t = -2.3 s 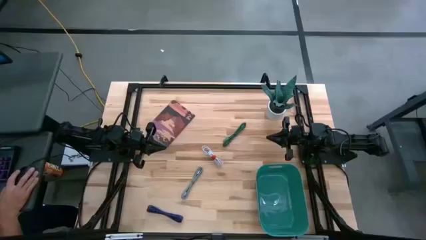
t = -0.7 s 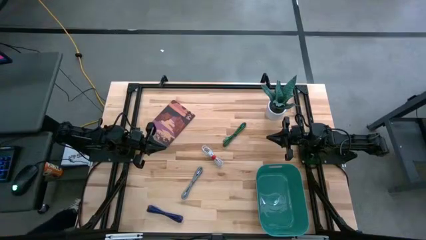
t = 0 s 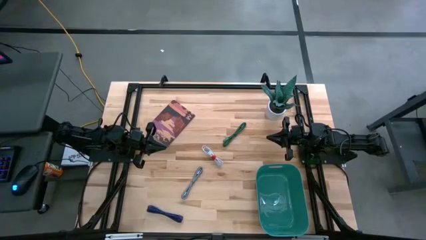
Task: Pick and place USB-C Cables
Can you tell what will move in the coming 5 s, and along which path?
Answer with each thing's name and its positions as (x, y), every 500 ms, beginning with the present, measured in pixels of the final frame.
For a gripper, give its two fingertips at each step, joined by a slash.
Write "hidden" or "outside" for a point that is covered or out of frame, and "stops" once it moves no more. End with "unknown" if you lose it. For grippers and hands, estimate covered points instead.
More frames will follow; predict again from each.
robot's right gripper: (266, 137)/(266, 137) (266, 137)/(266, 137) (266, 137)/(266, 137) (266, 137)/(266, 137) (266, 137)/(266, 137) (266, 137)/(266, 137) (266, 137)/(266, 137) (266, 137)/(266, 137) (266, 137)/(266, 137) (270, 132)/(270, 132) (286, 108)/(286, 108)

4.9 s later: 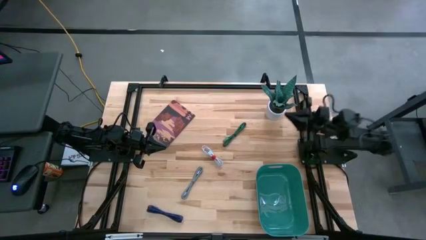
robot's left gripper: (166, 149)/(166, 149) (166, 149)/(166, 149) (166, 149)/(166, 149) (166, 149)/(166, 149) (165, 143)/(165, 143) (159, 113)/(159, 113) (172, 116)/(172, 117) (174, 110)/(176, 121) (172, 114)/(173, 124) stops
robot's right gripper: (285, 113)/(285, 112) (278, 109)/(278, 109) (246, 115)/(246, 115) (246, 113)/(246, 113) (245, 115)/(245, 115) (245, 115)/(245, 115) (245, 115)/(245, 115) (245, 115)/(245, 115) (244, 116)/(245, 115) (243, 122)/(245, 110) (235, 129)/(237, 118)

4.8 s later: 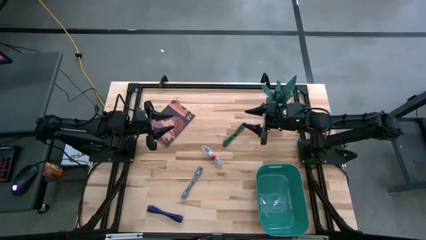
green coiled cable: (234, 135) (234, 135) (235, 135) (236, 137) (237, 139) (238, 139) (239, 138) (236, 135) (238, 130) (241, 124) (241, 138)
robot's right gripper: (241, 124)/(244, 112) (234, 136)/(236, 124) (234, 143)/(232, 132) (235, 143)/(233, 135) (234, 141)/(234, 140) (235, 141)/(235, 141) (235, 139)/(235, 139) (236, 138)/(236, 138) (236, 124)/(236, 124) (240, 124)/(240, 124) (237, 133)/(237, 133)

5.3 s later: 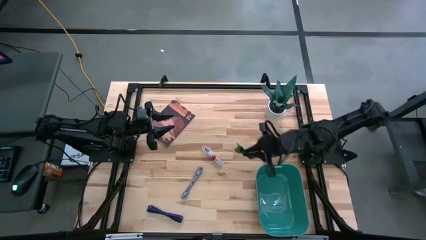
green coiled cable: (241, 150) (251, 165) (262, 183) (273, 200) (277, 202) stops
robot's right gripper: (244, 153)/(244, 153) (261, 177)/(261, 177) (278, 190)/(278, 190) (278, 197)/(278, 197) (276, 196)/(276, 196) (276, 197)/(276, 197) (276, 201)/(277, 198) (275, 205)/(280, 196) (277, 201)/(282, 190) (248, 189)/(249, 175) (243, 149)/(245, 135)

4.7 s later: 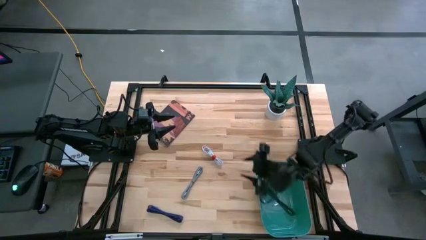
gray coiled cable: (192, 183) (192, 183) (192, 183) (192, 183) (192, 183) (192, 183) (192, 183) (192, 183) (191, 179) (189, 176) (185, 146)
robot's left gripper: (174, 117)/(176, 126) (174, 118)/(176, 127) (174, 118)/(176, 127) (174, 117)/(176, 127) (183, 132)/(184, 141) (193, 160)/(195, 168) (194, 173)/(197, 181) (193, 175)/(196, 183) (193, 179)/(193, 179) (192, 174)/(192, 174) (189, 144)/(189, 144)
robot's right gripper: (240, 173)/(242, 159) (247, 145)/(249, 131) (252, 140)/(254, 127) stops

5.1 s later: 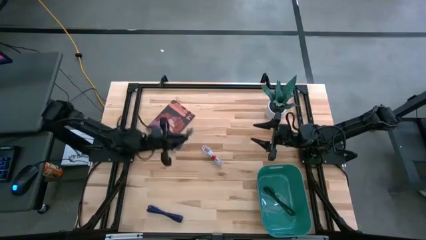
gray coiled cable: (184, 139) (186, 134) (190, 133) (201, 140) (211, 145) (212, 149) (213, 148) (214, 149) (225, 144) (231, 142) (235, 147)
robot's left gripper: (188, 138)/(188, 138) (188, 132)/(188, 132) (192, 132)/(192, 132) (205, 140)/(205, 140) (216, 145)/(216, 145) (216, 148)/(216, 148) (216, 148)/(216, 148) (217, 143)/(216, 148) (200, 132)/(200, 143) (196, 132)/(196, 142) (196, 131)/(196, 141)
robot's right gripper: (251, 138)/(253, 126) (250, 139)/(252, 127) (241, 143)/(242, 132) (230, 146)/(230, 135) (214, 153)/(213, 141) (209, 162)/(207, 149) (207, 161)/(206, 151) (207, 155)/(207, 154) (220, 148)/(220, 148) (226, 144)/(226, 144) (237, 145)/(237, 145)

